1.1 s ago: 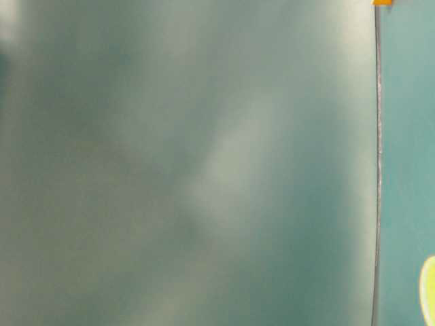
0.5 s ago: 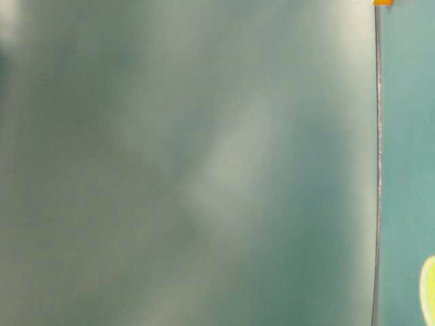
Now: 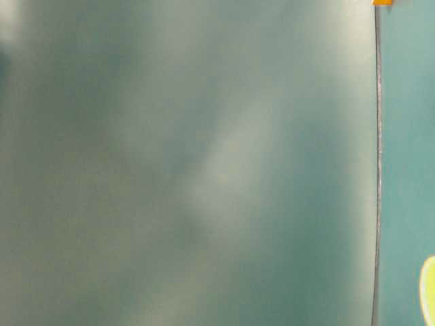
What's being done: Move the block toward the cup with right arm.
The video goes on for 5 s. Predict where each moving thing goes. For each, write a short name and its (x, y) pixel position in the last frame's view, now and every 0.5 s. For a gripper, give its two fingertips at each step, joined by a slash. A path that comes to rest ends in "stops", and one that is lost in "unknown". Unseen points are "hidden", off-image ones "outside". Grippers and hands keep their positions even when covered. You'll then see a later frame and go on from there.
black robot gripper: outside outside (269, 5)/(271, 1) (295, 8)/(294, 6) (321, 11)/(317, 11) (346, 10)/(341, 11) (371, 3)/(367, 3) (382, 2)/(377, 3) (385, 0)/(380, 0) (384, 0)/(380, 0) outside

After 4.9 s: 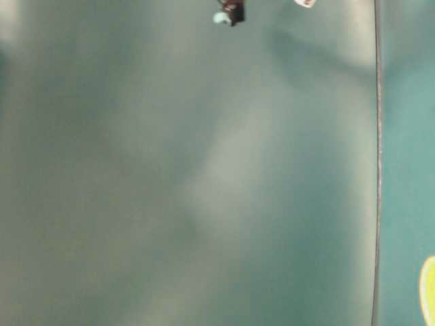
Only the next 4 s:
orange block: hidden hidden hidden (292, 167) (281, 245) (276, 284) (277, 298) (278, 302) (279, 302)
black robot gripper: outside outside outside (296, 168)/(294, 164) (285, 249)/(285, 243) (281, 289)/(282, 282) (282, 302)/(283, 295) (283, 307)/(284, 299) (284, 306)/(285, 298)

